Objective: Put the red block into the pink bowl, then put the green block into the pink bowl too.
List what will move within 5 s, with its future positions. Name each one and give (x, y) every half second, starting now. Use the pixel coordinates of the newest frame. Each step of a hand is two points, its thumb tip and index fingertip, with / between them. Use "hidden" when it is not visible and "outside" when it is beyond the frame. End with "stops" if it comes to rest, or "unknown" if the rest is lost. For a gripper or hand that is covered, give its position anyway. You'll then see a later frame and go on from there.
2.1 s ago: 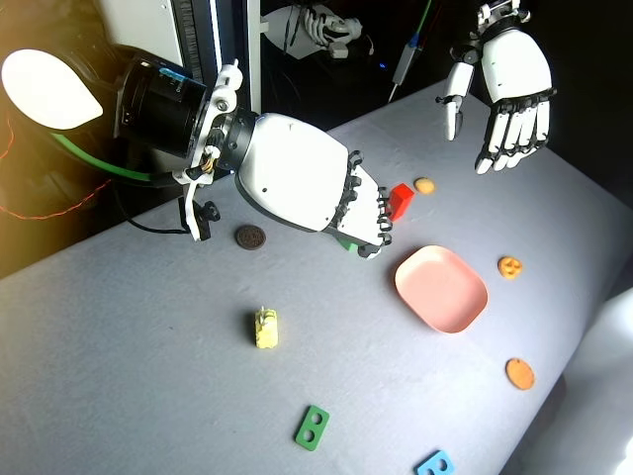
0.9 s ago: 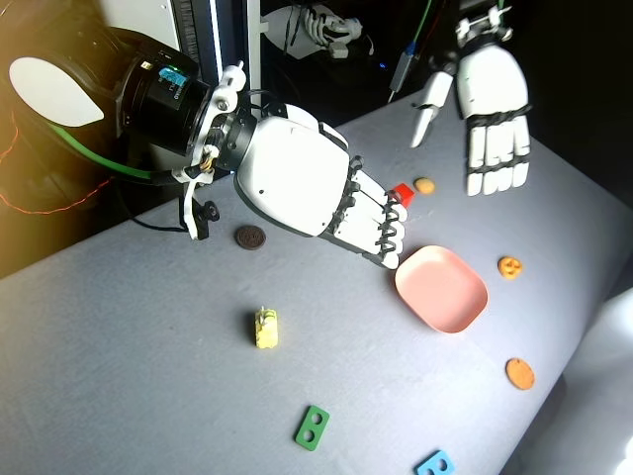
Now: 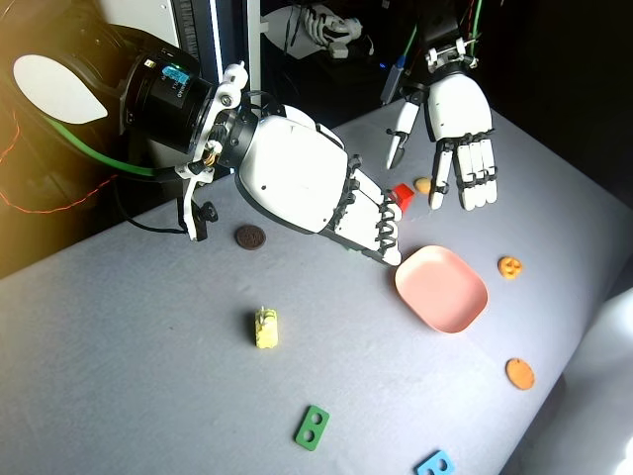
red block: (399, 202) (399, 202) (399, 202) (399, 202) (399, 202) (398, 201) (398, 200) (398, 199) (398, 198) (412, 209) (435, 227)
right robot hand: (390, 167)/(435, 207) (390, 172)/(426, 209) (386, 180)/(418, 216) (392, 186)/(421, 219) (393, 189)/(420, 219) (390, 191)/(412, 217) (386, 193)/(406, 216) (387, 192)/(406, 214) (387, 192)/(406, 212) (402, 202)/(420, 222) (426, 218)/(444, 240)

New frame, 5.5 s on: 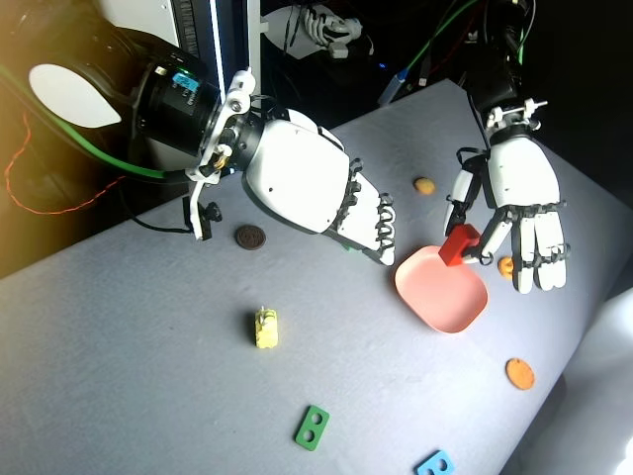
red block: (459, 244) (460, 253) (461, 262) (458, 273) (454, 285) (452, 293) stops
left robot hand: (344, 183)/(390, 211) (349, 185)/(396, 214) (354, 187)/(403, 217) (360, 192)/(413, 223) (366, 199)/(424, 232) (374, 207)/(435, 243) (380, 218)/(438, 254) (371, 226)/(419, 254) (357, 228)/(400, 252) (347, 228)/(385, 252) (345, 229)/(379, 250)
right robot hand: (450, 234)/(468, 258) (451, 241)/(469, 266) (452, 249)/(469, 274) (450, 238)/(476, 270) (446, 214)/(486, 258) (438, 186)/(479, 235) (425, 153)/(453, 199) (413, 135)/(444, 189) (405, 125)/(430, 179) (395, 121)/(417, 175) (394, 121)/(416, 175)

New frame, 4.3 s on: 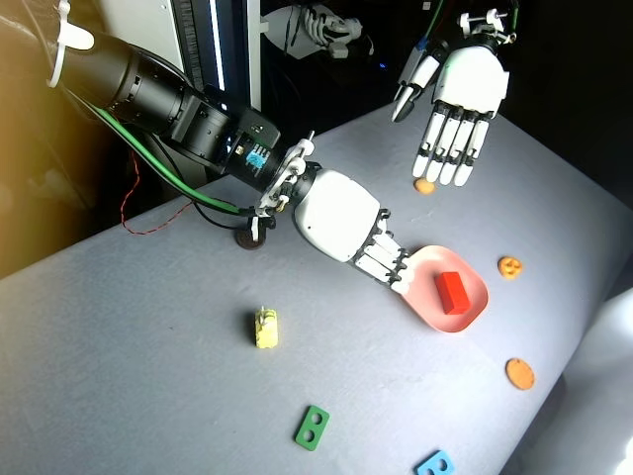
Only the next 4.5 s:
left robot hand: (347, 228)/(388, 252) (346, 229)/(381, 251) (344, 230)/(375, 250) (344, 230)/(370, 248) (352, 228)/(376, 245) (382, 226)/(407, 242) (402, 245)/(427, 260) (422, 263)/(448, 278) (438, 278)/(465, 293) (436, 278)/(473, 293)

